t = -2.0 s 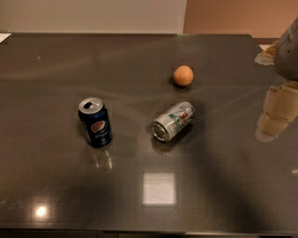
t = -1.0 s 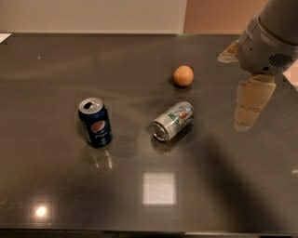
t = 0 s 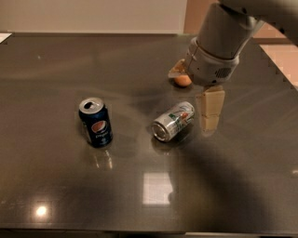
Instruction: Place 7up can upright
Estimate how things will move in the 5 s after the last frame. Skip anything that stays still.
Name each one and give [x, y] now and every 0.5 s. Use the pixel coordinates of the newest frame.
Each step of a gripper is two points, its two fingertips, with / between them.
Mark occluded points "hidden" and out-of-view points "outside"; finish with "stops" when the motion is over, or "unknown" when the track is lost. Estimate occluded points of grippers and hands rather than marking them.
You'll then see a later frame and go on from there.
silver 7up can: [173, 121] [173, 121] [173, 121] [173, 121] [173, 121] [173, 121] [174, 121] [181, 114] [186, 105] [191, 95] [193, 89]
robot gripper: [169, 75]/[207, 134] [158, 82]/[204, 134] [156, 87]/[209, 133] [155, 92]/[211, 134] [155, 94]/[210, 134] [164, 105]/[195, 128] [168, 109]/[190, 125] [173, 102]/[198, 118] [177, 93]/[205, 108] [179, 84]/[210, 96] [180, 79]/[213, 90]

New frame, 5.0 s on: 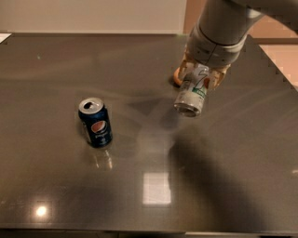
silver 7up can: [193, 89] [192, 88] [193, 88] [193, 91] [192, 94] [188, 95] [183, 95] [182, 95] [180, 96] [178, 98] [176, 101]
robot gripper: [180, 79]/[213, 90] [179, 77]/[211, 88] [179, 77]/[211, 87] [178, 82]/[207, 87] [177, 87]/[203, 86] [173, 89]/[196, 85] [169, 90]/[188, 84] [168, 91]/[185, 83] [167, 92]/[182, 83] [165, 93]/[179, 84] [165, 98]/[176, 86]

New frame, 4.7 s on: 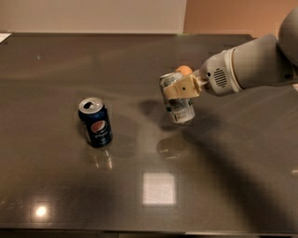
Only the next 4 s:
silver 7up can: [177, 98] [175, 102] [173, 106] [175, 108] [178, 110] [180, 112] stops
robot gripper: [165, 94]/[178, 84] [165, 99]/[176, 87] [166, 105]/[173, 91] [169, 108]/[176, 93] [173, 110]/[179, 95] [176, 112]/[181, 97] [178, 114]/[182, 98] [179, 115]/[183, 98] [180, 116]/[184, 99]

